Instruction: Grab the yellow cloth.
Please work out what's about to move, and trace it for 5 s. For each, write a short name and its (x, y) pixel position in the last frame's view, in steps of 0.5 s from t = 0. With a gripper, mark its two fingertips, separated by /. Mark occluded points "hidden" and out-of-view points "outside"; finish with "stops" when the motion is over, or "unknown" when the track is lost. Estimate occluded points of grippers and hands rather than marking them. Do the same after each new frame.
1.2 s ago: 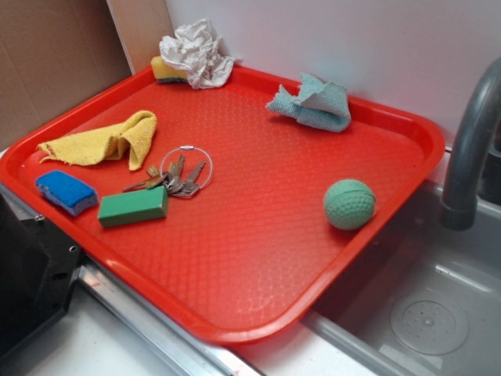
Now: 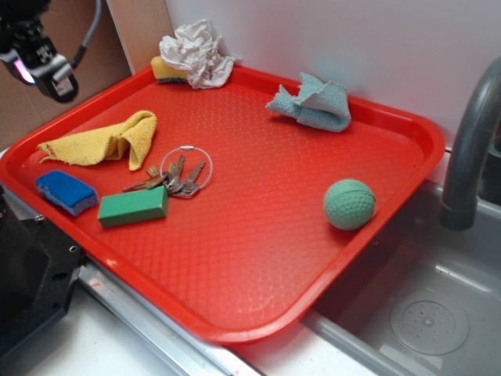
robot's right gripper: (47, 85)/(75, 99) (127, 123)/(139, 149) (123, 150)/(137, 175) (120, 146)/(137, 171) (116, 152)/(130, 176) (102, 168)/(109, 180) (86, 134)/(93, 142) (133, 6)/(142, 13) (78, 2)/(95, 12) (81, 83)/(107, 105) (116, 135)/(138, 159)

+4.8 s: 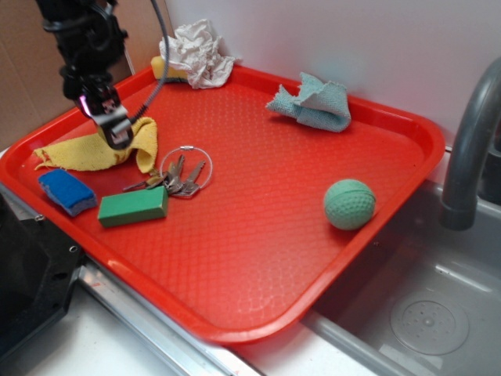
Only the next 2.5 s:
yellow cloth: (103, 147) (103, 148) (102, 149) (107, 134) (141, 55) (138, 9)
robot's right gripper: (105, 117)/(128, 140) (119, 145)/(141, 169) (122, 153)/(133, 164) (116, 154)/(123, 161) (122, 36)/(135, 40) outside

